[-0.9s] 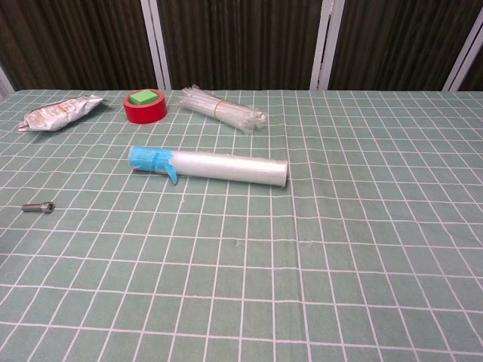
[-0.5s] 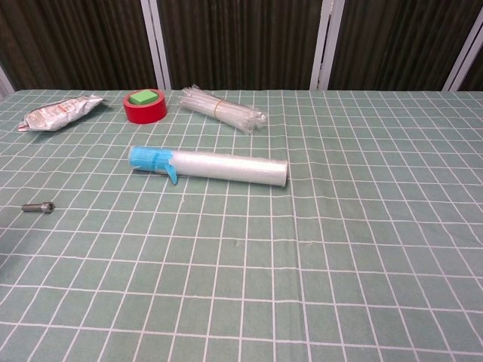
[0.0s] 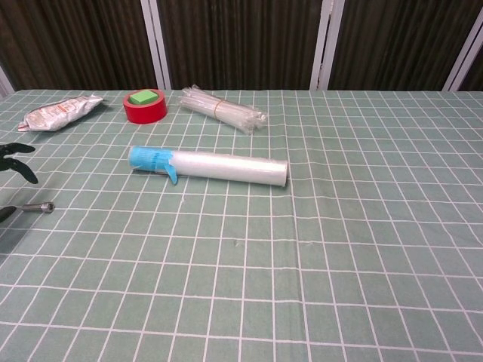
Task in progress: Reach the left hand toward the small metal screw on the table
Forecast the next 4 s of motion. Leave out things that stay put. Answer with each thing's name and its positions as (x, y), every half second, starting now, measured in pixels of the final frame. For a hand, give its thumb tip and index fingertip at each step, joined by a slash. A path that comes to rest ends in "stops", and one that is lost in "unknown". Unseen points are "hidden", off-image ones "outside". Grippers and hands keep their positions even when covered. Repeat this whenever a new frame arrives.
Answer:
small metal screw: (38, 207) (38, 207) (38, 207) (38, 208) (40, 204) (53, 199) (66, 202) (73, 206) (75, 209)
left robot hand: (16, 207)/(36, 182) (22, 208)/(34, 193) (26, 215)/(31, 203) (26, 213)/(28, 205) (26, 206)/(29, 198) (40, 197)/(42, 189) (54, 200)/(57, 192) (62, 202)/(66, 195) (66, 204)/(72, 195)

